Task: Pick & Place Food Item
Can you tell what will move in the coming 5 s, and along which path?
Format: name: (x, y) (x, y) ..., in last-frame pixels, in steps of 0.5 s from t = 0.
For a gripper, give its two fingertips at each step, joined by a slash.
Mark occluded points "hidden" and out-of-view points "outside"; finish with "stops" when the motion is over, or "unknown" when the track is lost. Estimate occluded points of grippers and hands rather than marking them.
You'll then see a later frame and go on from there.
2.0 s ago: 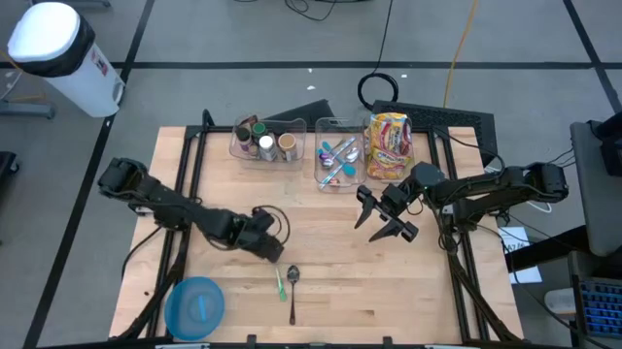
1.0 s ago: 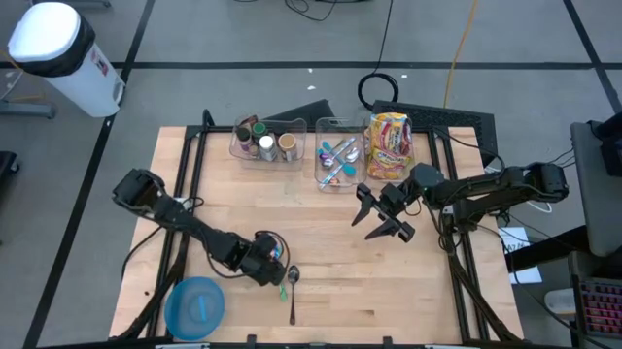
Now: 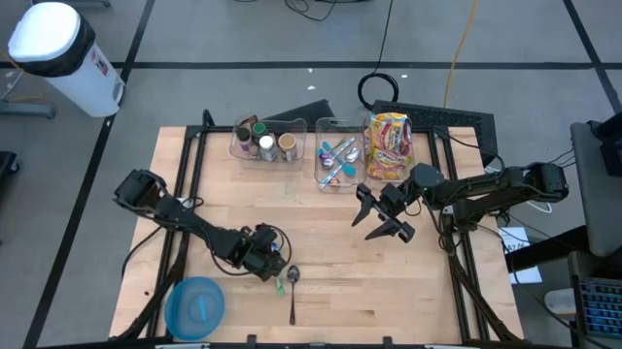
iridescent spoon: (277, 268) (274, 266) (282, 240) (291, 232) (300, 224) (304, 221) (305, 219) (307, 217) (314, 228) (327, 179) (334, 166)
robot's left gripper: (263, 248)/(274, 257) (270, 250)/(274, 254) (282, 231)/(282, 232) (307, 224)/(307, 224) (307, 211)/(307, 211) (310, 207)/(310, 208) (316, 208)/(316, 208) (314, 207)/(314, 208) (312, 210)/(313, 214) (300, 203)/(308, 225) (302, 199)/(310, 219)
robot's right gripper: (365, 237)/(353, 225) (365, 237)/(353, 225) (365, 236)/(353, 224) (367, 236)/(355, 224) (337, 214)/(335, 199) (318, 216)/(317, 201) (315, 209)/(316, 196) (315, 206)/(315, 202) (316, 210)/(316, 210) (333, 164)/(333, 164) (341, 142)/(341, 142)

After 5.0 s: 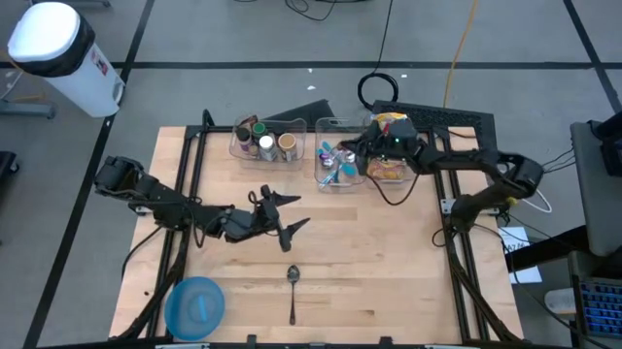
dark metal spoon: (293, 291) (293, 291) (293, 291) (293, 291) (293, 291) (293, 291) (293, 291) (293, 291) (293, 292) (298, 279) (305, 257)
robot's left gripper: (302, 199)/(310, 219) (302, 199)/(310, 219) (301, 197)/(310, 217) (301, 197)/(310, 217) (301, 197)/(310, 217) (306, 208)/(311, 229) (291, 251)/(294, 268) (290, 259)/(295, 275) (290, 271)/(292, 281) (293, 269)/(293, 271) (311, 233)/(311, 233)
robot's right gripper: (341, 142)/(341, 142) (338, 152)/(338, 152) (338, 152)/(338, 152) (338, 150)/(338, 150) (337, 150)/(341, 140) (343, 181)/(343, 162) (358, 244)/(352, 225) (358, 243)/(353, 224) (358, 243)/(353, 224) (358, 243)/(353, 224) (351, 239)/(348, 220)

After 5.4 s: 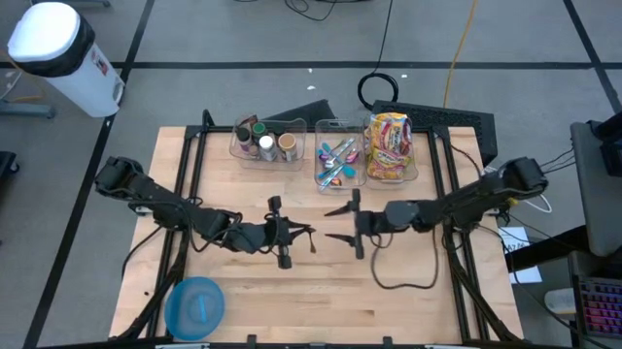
dark metal spoon: (311, 238) (311, 238) (311, 237) (313, 240) (323, 220) (335, 194) (347, 168) stops
robot's left gripper: (311, 227)/(311, 227) (310, 226)/(310, 227) (310, 224)/(310, 225) (311, 223)/(312, 225) (310, 223)/(313, 241) stops
robot's right gripper: (327, 234)/(326, 217) (313, 232)/(312, 220) (312, 228)/(312, 224) (312, 227)/(312, 227) (316, 216)/(316, 216) (342, 140)/(342, 140) (350, 152)/(350, 152) (353, 159)/(353, 159) stops

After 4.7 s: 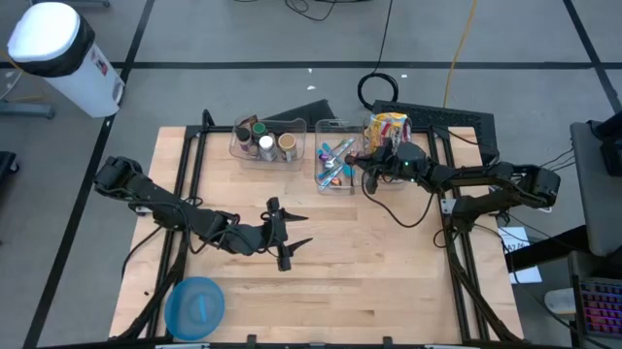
dark metal spoon: (351, 173) (345, 170) (339, 167) stops
robot's left gripper: (309, 218)/(313, 238) (309, 218)/(313, 238) (309, 218)/(312, 238) (268, 200)/(271, 222) (251, 184)/(257, 203) (235, 174)/(241, 190) (232, 182)/(234, 199) (237, 187)/(240, 204) (240, 184)/(243, 200) stops
robot's right gripper: (353, 161)/(354, 159) (352, 161)/(356, 153) (358, 154)/(363, 145) (376, 157)/(380, 148) (379, 161)/(384, 152) (379, 161)/(384, 152) (379, 162)/(383, 153) (379, 162)/(383, 153) (379, 162)/(383, 153) (377, 171)/(379, 161) (384, 172)/(386, 162)

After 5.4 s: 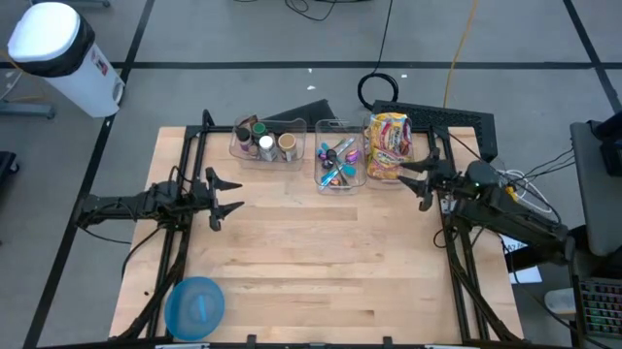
robot's right gripper: (398, 176)/(400, 165) (391, 196)/(391, 185) (398, 191)/(399, 180) (391, 200)/(390, 190) (390, 201)/(391, 190) stops

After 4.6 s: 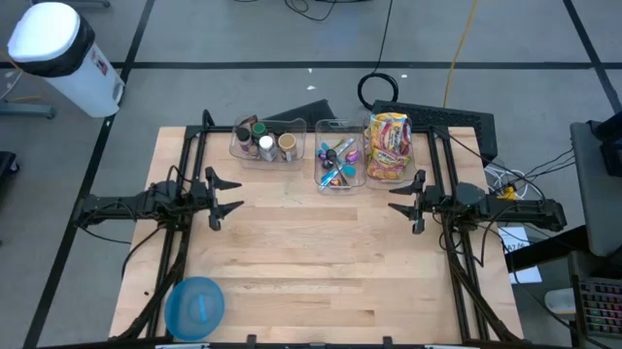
robot's left gripper: (243, 186)/(244, 203) (243, 188)/(245, 203) (245, 194)/(245, 211) stops

